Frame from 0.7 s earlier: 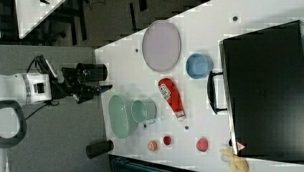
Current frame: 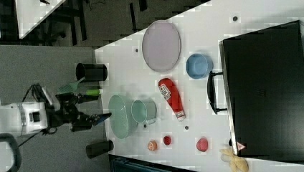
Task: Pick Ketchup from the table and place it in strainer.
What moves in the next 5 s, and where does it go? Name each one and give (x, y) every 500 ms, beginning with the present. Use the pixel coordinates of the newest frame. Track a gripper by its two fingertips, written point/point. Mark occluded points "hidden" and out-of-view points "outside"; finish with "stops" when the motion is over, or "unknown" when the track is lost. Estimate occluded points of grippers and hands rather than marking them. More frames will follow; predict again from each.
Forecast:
red ketchup bottle: (171, 97) (171, 97) (171, 97) (171, 97) (170, 97) (158, 96) (147, 95) (119, 97) (93, 100) (104, 106) (115, 112)
black two-finger gripper: (111, 115)/(98, 97) (137, 105)/(128, 96) (162, 96)/(156, 95) (171, 96)/(164, 94) (178, 95)/(168, 94) (168, 95)/(159, 93) (158, 95)/(149, 93) (131, 98)/(122, 96) (105, 102)/(97, 100) (111, 106)/(105, 105) (117, 110)/(112, 109)

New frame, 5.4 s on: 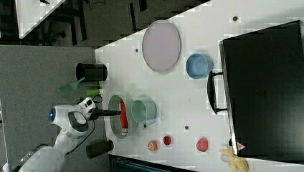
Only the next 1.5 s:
black two-finger gripper: (122, 113)/(117, 112) (114, 108)/(106, 99) (106, 103)/(95, 86) (101, 100)/(88, 79)

